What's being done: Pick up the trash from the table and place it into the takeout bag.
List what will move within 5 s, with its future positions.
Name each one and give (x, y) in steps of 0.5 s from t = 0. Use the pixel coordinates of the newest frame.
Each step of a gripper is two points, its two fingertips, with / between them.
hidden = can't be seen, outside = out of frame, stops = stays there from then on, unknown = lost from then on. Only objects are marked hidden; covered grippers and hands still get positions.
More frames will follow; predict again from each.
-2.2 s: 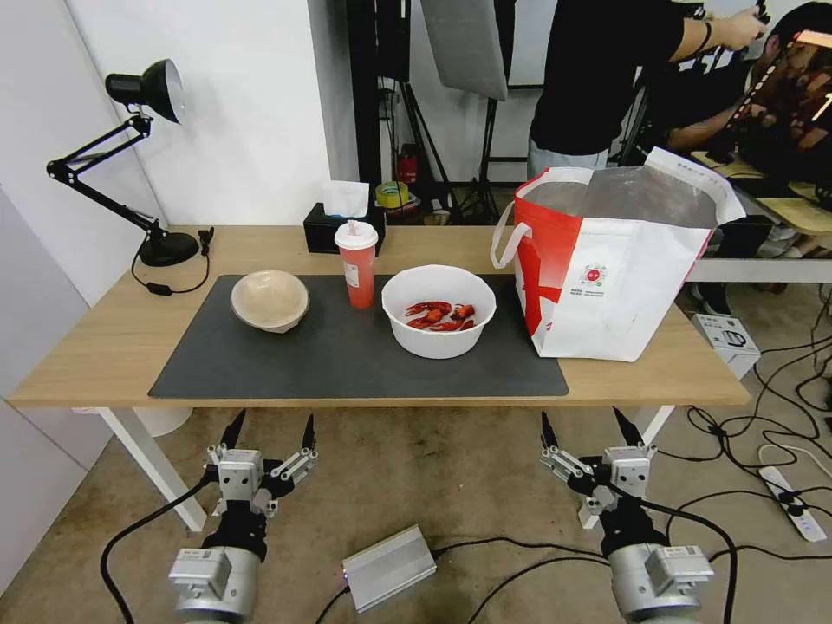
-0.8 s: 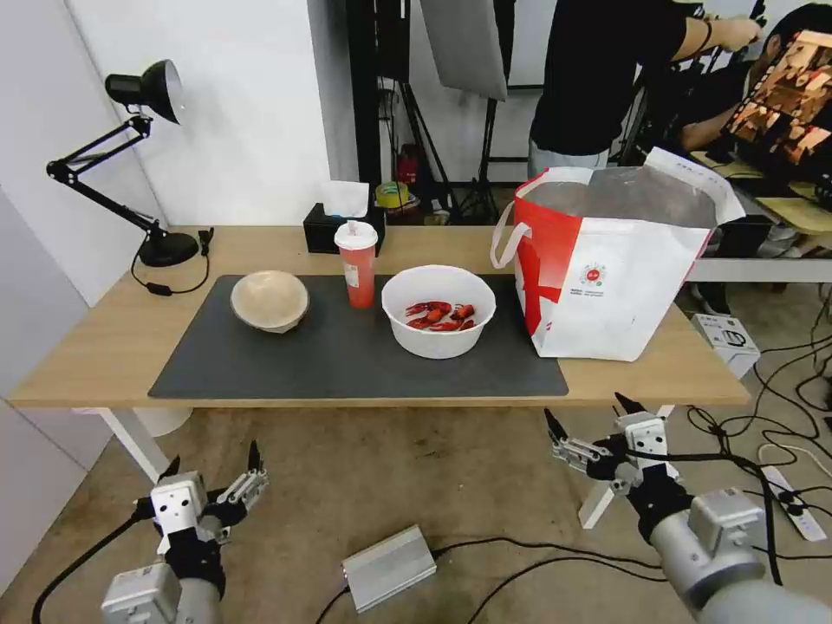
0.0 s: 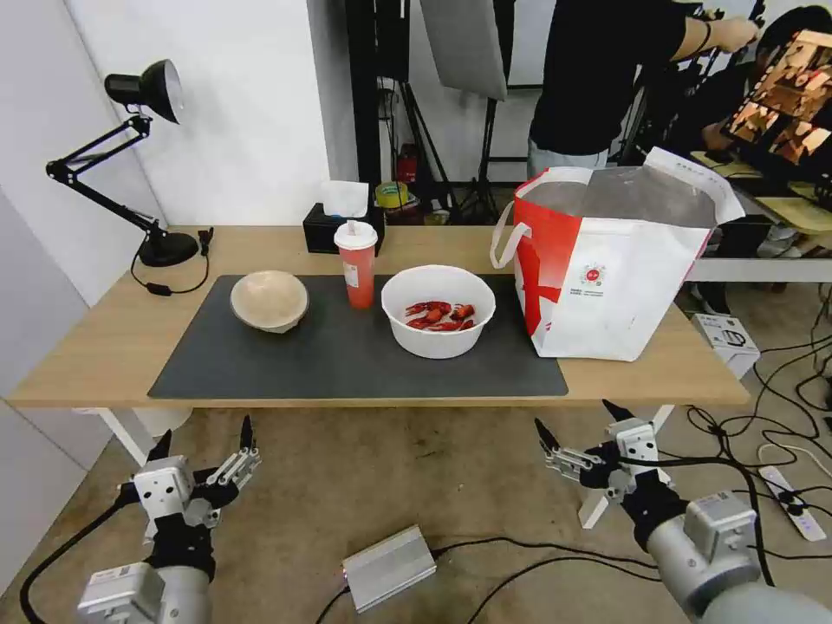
robot's left gripper: (167, 437)/(248, 419) (167, 429)/(248, 412) (165, 431)/(246, 412) (162, 431)/(243, 411) (159, 430)/(240, 409) (162, 428)/(243, 407) (167, 429)/(248, 409) (173, 430)/(253, 410) (182, 427)/(261, 408) stops
robot's right gripper: (606, 403)/(539, 422) (577, 358)/(512, 387) (542, 294)/(483, 343) (508, 266)/(459, 322) (487, 278)/(447, 335) (483, 282)/(447, 339) (496, 294)/(464, 348) (512, 293)/(481, 343) (523, 296)/(493, 344) (520, 292)/(493, 340) (500, 290)/(477, 339)

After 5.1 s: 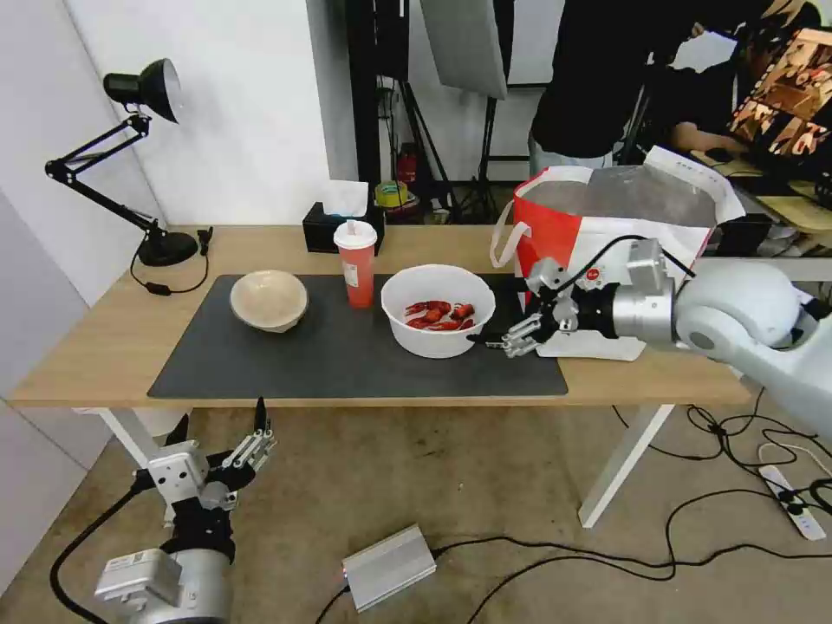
robot's right gripper: (493, 289)/(470, 338) (466, 285)/(446, 334) (450, 284)/(433, 333) (438, 285)/(422, 333) (439, 292)/(423, 338) (441, 300)/(426, 342) (442, 304)/(427, 345) (446, 309)/(432, 350) (444, 313)/(431, 352) (443, 315)/(430, 354) (438, 323)/(426, 356)

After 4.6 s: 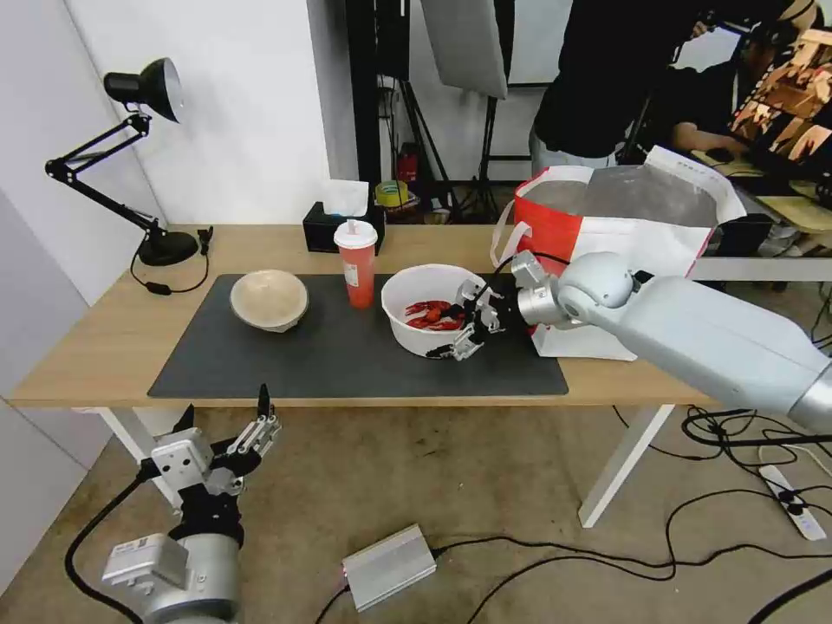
white bowl with crayfish: (438, 311) (439, 310) (442, 309) (442, 310) (442, 311) (446, 304) (449, 293) (447, 274) (439, 245) (430, 216) (444, 187)
robot's right gripper: (442, 316)/(429, 355) (436, 326)/(426, 354) (430, 341)/(427, 348) (426, 344)/(426, 344) (424, 336)/(424, 336) (423, 316)/(423, 316) (428, 300)/(428, 301) (428, 282)/(428, 283) (421, 259)/(421, 259) (410, 224)/(410, 225) (418, 187)/(418, 187)

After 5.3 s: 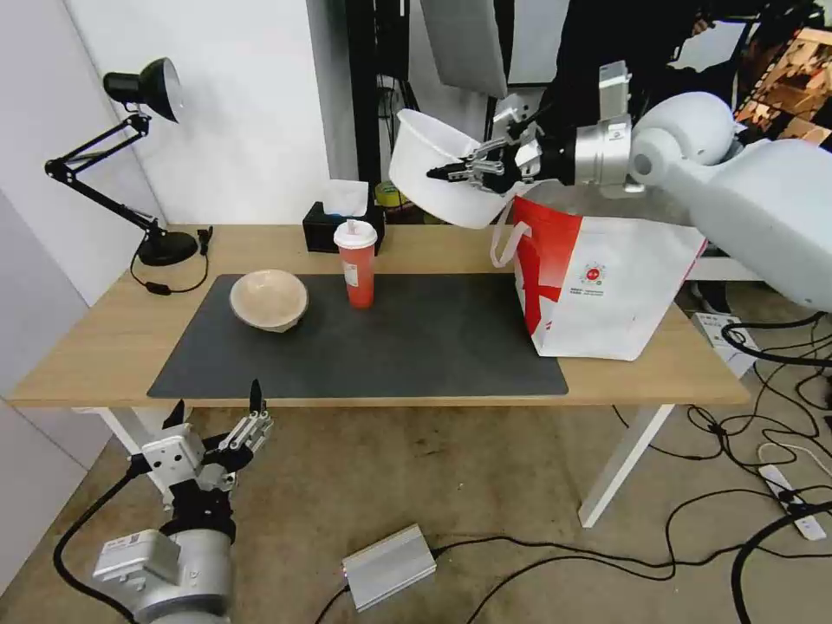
white bowl with crayfish: (452, 169) (484, 148) (514, 151) (545, 153) (575, 158) (598, 174) (606, 191) (603, 198) hidden hidden hidden
robot's left gripper: (181, 407)/(257, 384) (182, 406)/(259, 384) (181, 406)/(258, 384) (183, 407)/(260, 385) (187, 404)/(264, 383) (188, 407)/(265, 386) (188, 408)/(265, 388) (189, 411)/(266, 391) stops
robot's right gripper: (435, 172)/(435, 173) (464, 148)/(464, 148) (491, 144)/(491, 144) (522, 147)/(522, 147) (555, 150)/(555, 150) (583, 165)/(583, 165) (588, 183)/(588, 184) (585, 192)/(585, 192) (598, 189)/(585, 203) (619, 182)/(595, 211) (618, 138)/(579, 170)

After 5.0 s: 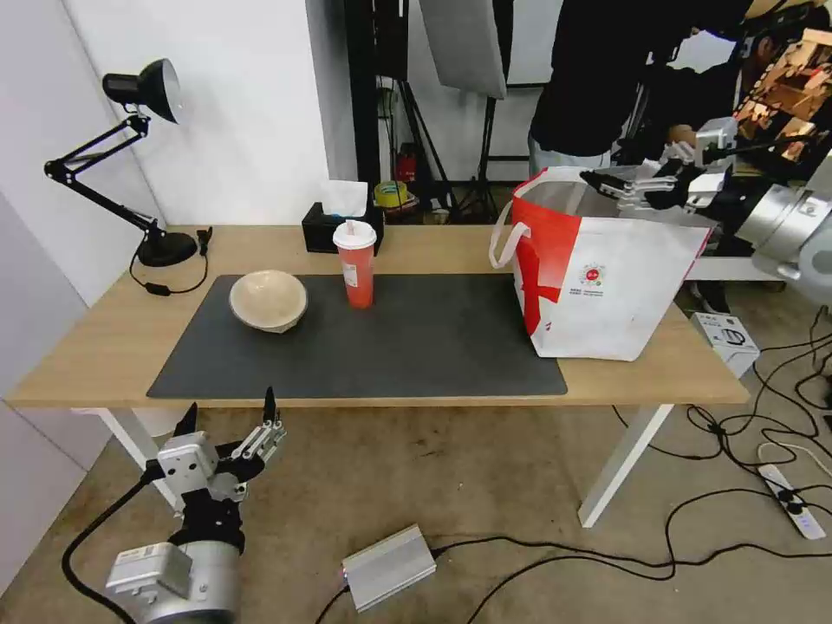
robot's right gripper: (618, 138)/(579, 170) (625, 113)/(566, 135) (639, 152)/(567, 164) (640, 215)/(568, 222) (649, 264)/(579, 267) (653, 299)/(582, 300) (638, 333)/(568, 338) (611, 366)/(544, 372) (609, 394)/(540, 398) (610, 404)/(540, 407) (608, 410)/(539, 411)

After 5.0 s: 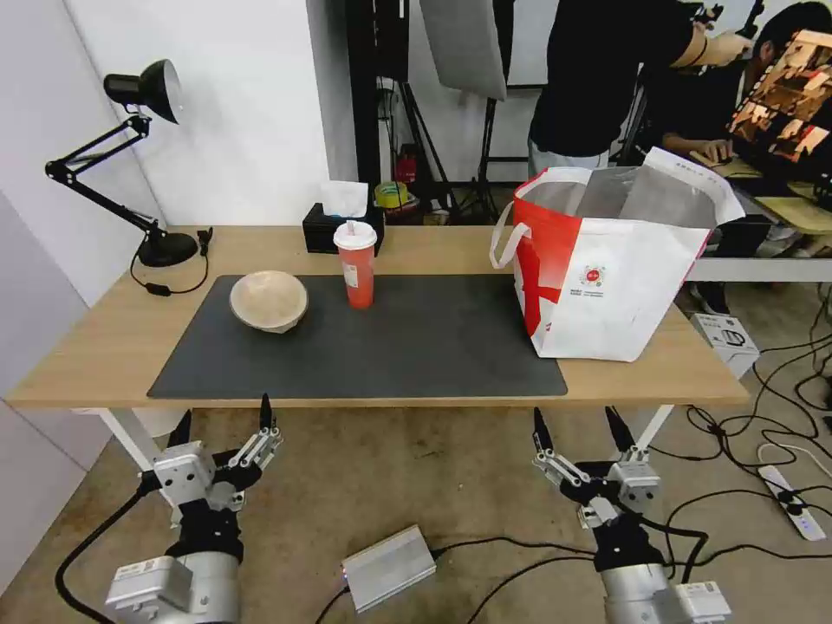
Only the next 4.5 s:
robot's left gripper: (186, 419)/(266, 398) (188, 416)/(268, 396) (190, 412)/(270, 393) (187, 414)/(267, 393) (184, 420)/(263, 398) (177, 421)/(258, 399) (173, 422)/(254, 399) (168, 424)/(249, 400) (162, 425)/(244, 400) (162, 427)/(244, 400)
robot's right gripper: (608, 410)/(539, 411) (604, 411)/(535, 411) (575, 380)/(510, 391) (535, 359)/(475, 387) (503, 340)/(448, 377) (480, 306)/(429, 338) (456, 293)/(407, 321) (442, 280)/(393, 305) (421, 275)/(371, 300) (398, 278)/(348, 304)

